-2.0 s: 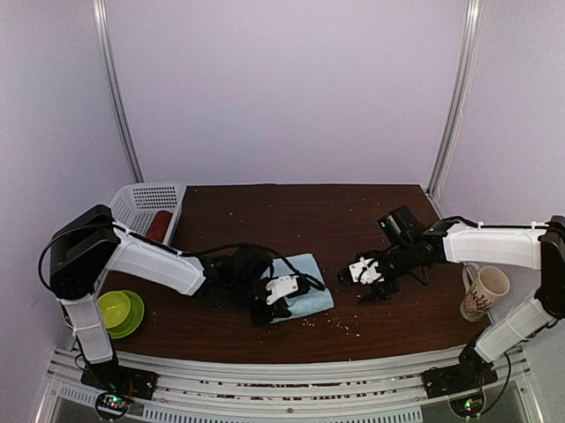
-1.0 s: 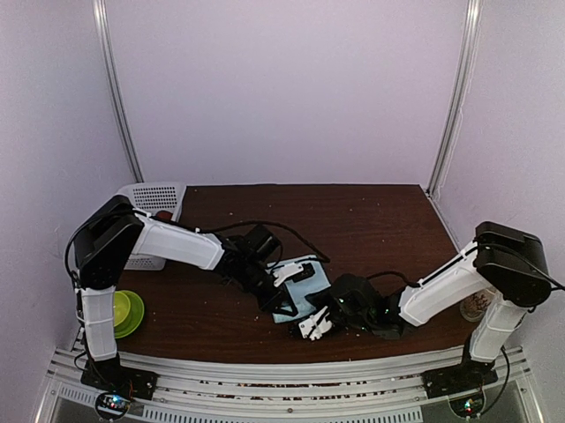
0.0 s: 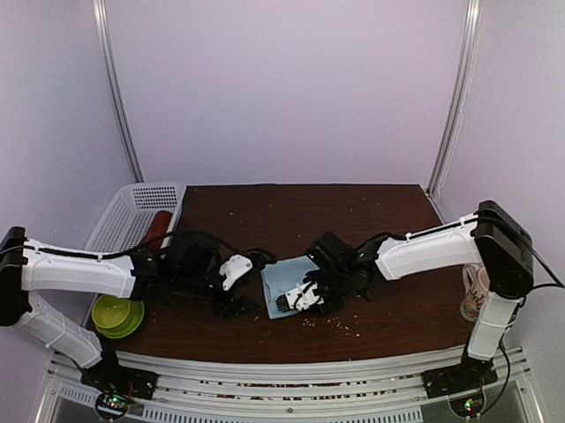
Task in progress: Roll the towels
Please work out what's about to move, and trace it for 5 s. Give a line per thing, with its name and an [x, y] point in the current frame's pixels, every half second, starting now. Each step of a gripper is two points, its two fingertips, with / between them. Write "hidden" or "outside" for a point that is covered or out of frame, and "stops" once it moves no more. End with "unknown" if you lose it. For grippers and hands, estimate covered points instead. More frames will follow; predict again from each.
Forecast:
light blue towel: [294, 286] [294, 285] [294, 285] [294, 285] [295, 284] [297, 284] [306, 292] [311, 295] [316, 298] stops
robot's left gripper: [249, 284]/[259, 306] [259, 290]/[267, 317] [277, 304]/[278, 327] [286, 303]/[286, 319] [285, 302]/[285, 311] [288, 308]/[288, 308] [298, 321]/[298, 321] [302, 326]/[302, 326] [311, 312]/[311, 312] [312, 310]/[312, 310] [312, 307]/[312, 307]
robot's right gripper: [305, 305]/[304, 302] [302, 304]/[301, 302] [302, 303]/[301, 302] [301, 304]/[300, 303] [301, 304]/[300, 303] [304, 308]/[302, 302] [329, 294]/[321, 271] [372, 304]/[363, 267] [371, 328]/[360, 295] [340, 323]/[331, 296] [327, 313]/[321, 293]

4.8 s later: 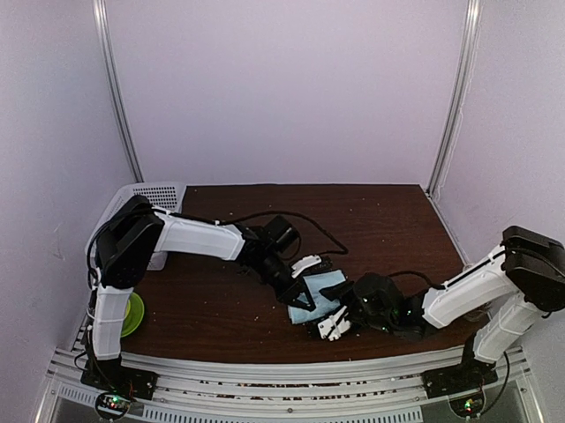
light blue towel: [318, 297] [313, 294] [308, 297] [304, 302] [302, 307] [299, 305] [299, 305] [300, 305] [306, 303] [319, 296] [332, 286]
robot's left gripper: [313, 308]/[313, 308] [311, 306]/[311, 306] [298, 294]/[300, 300] [263, 277]/[269, 292] [273, 302]/[278, 322] [286, 314]/[288, 336] [289, 312]/[290, 331] [290, 316]/[290, 318] [296, 319]/[296, 321] [306, 313]/[306, 314] [328, 298]/[329, 299]
robot's right gripper: [327, 313]/[321, 292] [321, 306]/[318, 295] [318, 306]/[316, 302] [311, 312]/[309, 309] [305, 318]/[304, 315] [303, 319]/[302, 316] [304, 320]/[303, 318] [305, 321]/[304, 318] [312, 322]/[307, 311] [332, 266]/[335, 242] [371, 239]/[394, 218]

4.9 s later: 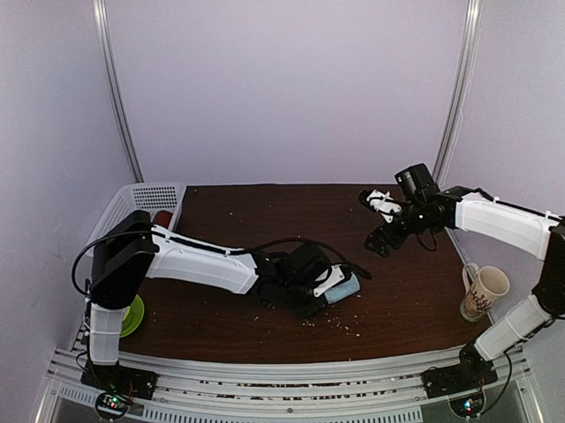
light blue towel: [331, 288] [335, 279] [340, 269] [342, 263] [344, 258] [344, 254] [341, 250] [340, 240] [344, 211] [336, 210] [336, 212]
robot's left gripper: [321, 301]/[322, 302] [336, 289]/[337, 289] [340, 276]/[341, 276] [344, 267]/[345, 266] [345, 262]/[346, 262] [346, 259]/[347, 259] [343, 259]/[344, 259] [317, 245]/[331, 244] [298, 206]/[321, 214] [325, 215]/[334, 230] [337, 217]/[346, 229]
robot's right gripper: [366, 245]/[386, 222] [370, 242]/[392, 229] [362, 251]/[383, 247] [357, 257]/[374, 261] [350, 251]/[363, 260] [340, 248]/[349, 257] [337, 251]/[339, 253] [335, 235]/[337, 237] [343, 208]/[343, 208] [334, 212]/[334, 210] [332, 212]/[333, 211]

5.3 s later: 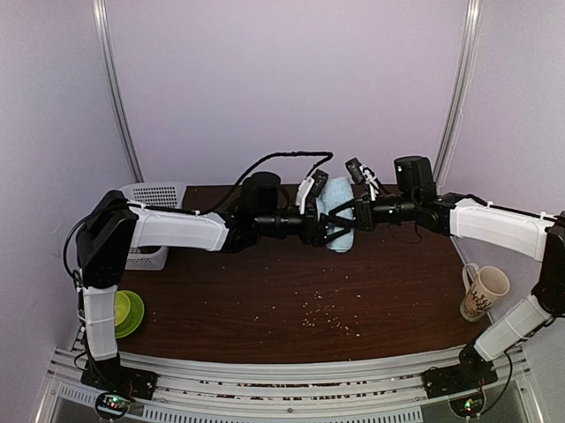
light blue towel: [336, 214] [335, 217] [334, 215] [301, 201] [251, 182] [176, 170] [142, 205] [135, 227] [134, 236] stops
robot's left gripper: [338, 218]/[350, 229] [340, 228]/[354, 238] [340, 229]/[350, 235] [333, 233]/[342, 238] [249, 195]/[259, 198] [164, 182]/[173, 183] [141, 217]/[149, 218] [138, 233]/[146, 234] [134, 246]/[142, 247] [143, 249]/[150, 249] [132, 243]/[155, 242]
robot's right gripper: [329, 214]/[332, 212] [325, 215]/[328, 214] [326, 214]/[329, 213] [321, 213]/[334, 209] [328, 208]/[350, 201] [329, 210]/[351, 203] [328, 211]/[349, 204] [325, 215]/[346, 207] [315, 226]/[335, 216] [314, 227]/[334, 216] [311, 230]/[331, 219]

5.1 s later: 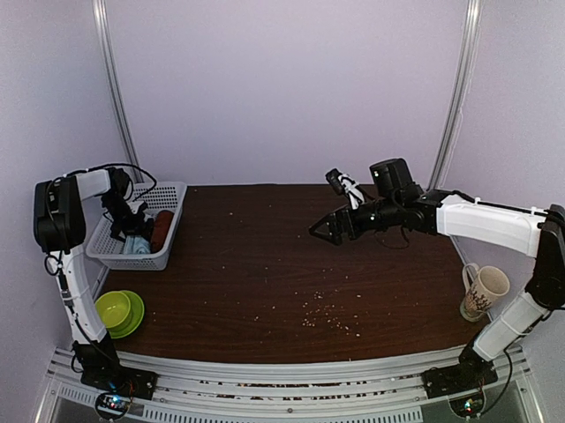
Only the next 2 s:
robot's left gripper: [131, 242]/[154, 242] [119, 221]/[144, 221] [129, 181]/[158, 184] [160, 202]/[193, 208] [154, 217]/[190, 223]
robot's right gripper: [310, 232]/[330, 220] [308, 236]/[328, 223] [330, 210]/[356, 198] [416, 185]/[450, 180] [449, 200]/[484, 196]

